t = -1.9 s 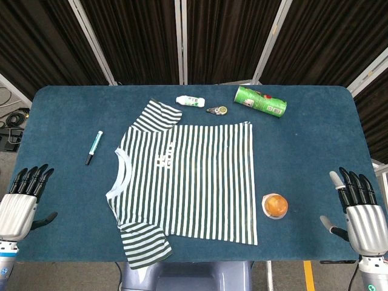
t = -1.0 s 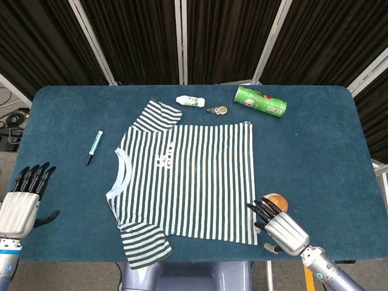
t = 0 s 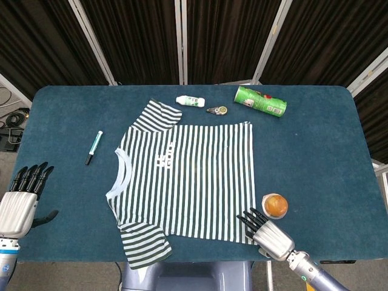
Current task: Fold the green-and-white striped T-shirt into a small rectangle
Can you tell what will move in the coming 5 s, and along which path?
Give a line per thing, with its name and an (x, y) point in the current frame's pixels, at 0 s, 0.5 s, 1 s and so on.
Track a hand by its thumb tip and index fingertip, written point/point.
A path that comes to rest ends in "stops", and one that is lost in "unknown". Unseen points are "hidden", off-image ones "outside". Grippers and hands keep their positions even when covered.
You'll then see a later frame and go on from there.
left robot hand: (58, 211)/(53, 167) (57, 211)/(53, 167) (57, 211)/(54, 167) (59, 212)/(55, 167) (81, 218)/(87, 192) (107, 233)/(117, 221) (106, 236)/(116, 225) (115, 235)/(124, 226) (121, 234)/(131, 226) (125, 233)/(133, 225) (127, 231)/(134, 225)
right robot hand: (259, 250)/(248, 238) (256, 248)/(246, 235) (254, 242)/(246, 233) (250, 237)/(247, 233) (249, 235)/(246, 232) stops

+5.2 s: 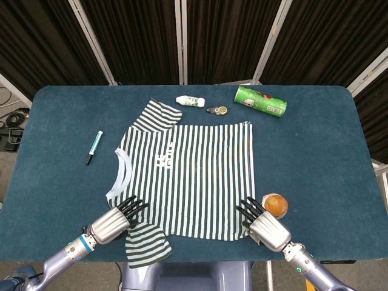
green-and-white striped T-shirt: (182, 184) (182, 183) (181, 183) (181, 187) (178, 202) (176, 215) (175, 220) (174, 222) (174, 216) (175, 205) (174, 195)
left robot hand: (129, 230)/(135, 225) (130, 227)/(134, 225) (128, 228)/(131, 226) (124, 240)/(128, 238) (120, 264)/(123, 262) (116, 281)/(119, 278) (111, 289)/(115, 286) (110, 290)/(113, 287) (109, 271)/(114, 267) (109, 239)/(114, 235) (113, 208)/(116, 204)
right robot hand: (249, 233)/(246, 230) (247, 233)/(244, 230) (246, 235)/(242, 231) (244, 243)/(239, 240) (244, 262)/(239, 259) (244, 280)/(239, 277) (245, 288)/(240, 285) (245, 290)/(240, 287) (246, 272)/(242, 269) (248, 242)/(243, 239) (249, 210)/(246, 206)

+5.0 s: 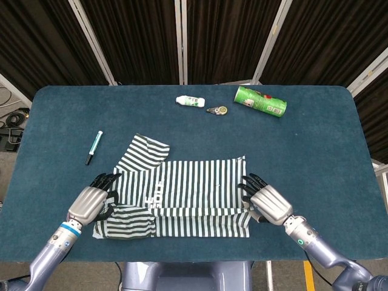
green-and-white striped T-shirt: (174, 195) (173, 192) (172, 189) (172, 185) stops
left robot hand: (113, 208)/(116, 204) (120, 195)/(124, 191) (119, 181)/(122, 177) (115, 173)/(118, 169) (115, 169)/(118, 164) (115, 166)/(119, 162) (117, 168)/(120, 150) (116, 175)/(121, 139) (112, 182)/(120, 152) (114, 200)/(120, 186) (116, 200)/(123, 188)
right robot hand: (249, 210)/(246, 206) (246, 193)/(242, 189) (243, 178)/(240, 173) (243, 172)/(240, 167) (238, 167)/(235, 162) (239, 168)/(233, 152) (240, 170)/(230, 137) (252, 174)/(242, 137) (273, 185)/(264, 144) (297, 199)/(301, 156) (301, 202)/(306, 160)

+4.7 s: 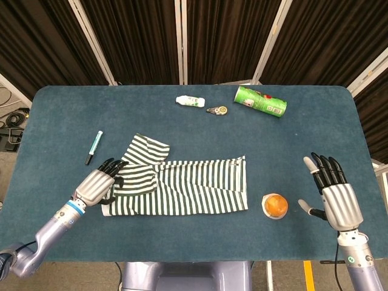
left robot hand: (115, 199)/(121, 187) (118, 201)/(124, 189) (121, 198)/(129, 186) (121, 199)/(127, 187) (122, 197)/(127, 188) (124, 194)/(128, 189) (125, 191)/(129, 187) (127, 187)/(130, 184) (132, 175)/(135, 172) (136, 156)/(139, 152) (134, 145)/(136, 140)

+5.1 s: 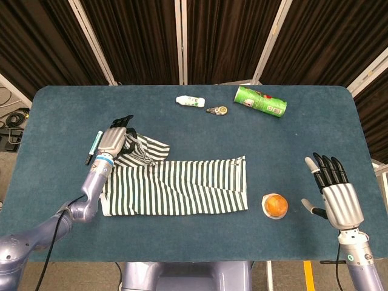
left robot hand: (134, 143)/(136, 138) (129, 137)/(130, 132) (130, 138)/(132, 133) (135, 141)/(131, 102) (140, 145)/(145, 127) (142, 148)/(145, 135) (143, 146)/(145, 136) (143, 145)/(145, 136) (143, 145)/(145, 136) (143, 145)/(145, 137) (141, 144)/(143, 139)
right robot hand: (303, 199)/(306, 158) (304, 198)/(307, 157) (304, 198)/(307, 157) (304, 198)/(308, 157) (307, 197)/(312, 155) (309, 195)/(315, 153) stops

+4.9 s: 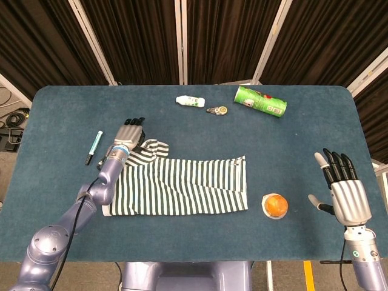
left robot hand: (141, 144)/(143, 139) (140, 143)/(142, 139) (139, 146)/(141, 143) (135, 156)/(137, 152) (131, 166)/(134, 162) (128, 175)/(131, 170) (126, 183)/(129, 179) (126, 191)/(133, 178) (122, 193)/(136, 159) (108, 184)/(119, 144) (102, 180)/(113, 142)
right robot hand: (309, 196)/(316, 153) (309, 196)/(316, 154) (308, 196)/(315, 154) (308, 197)/(315, 155) (308, 198)/(315, 155) (308, 198)/(316, 156) (309, 199)/(317, 156) (309, 200)/(319, 157) (309, 201)/(319, 159) (307, 203)/(317, 161) (307, 204)/(317, 162)

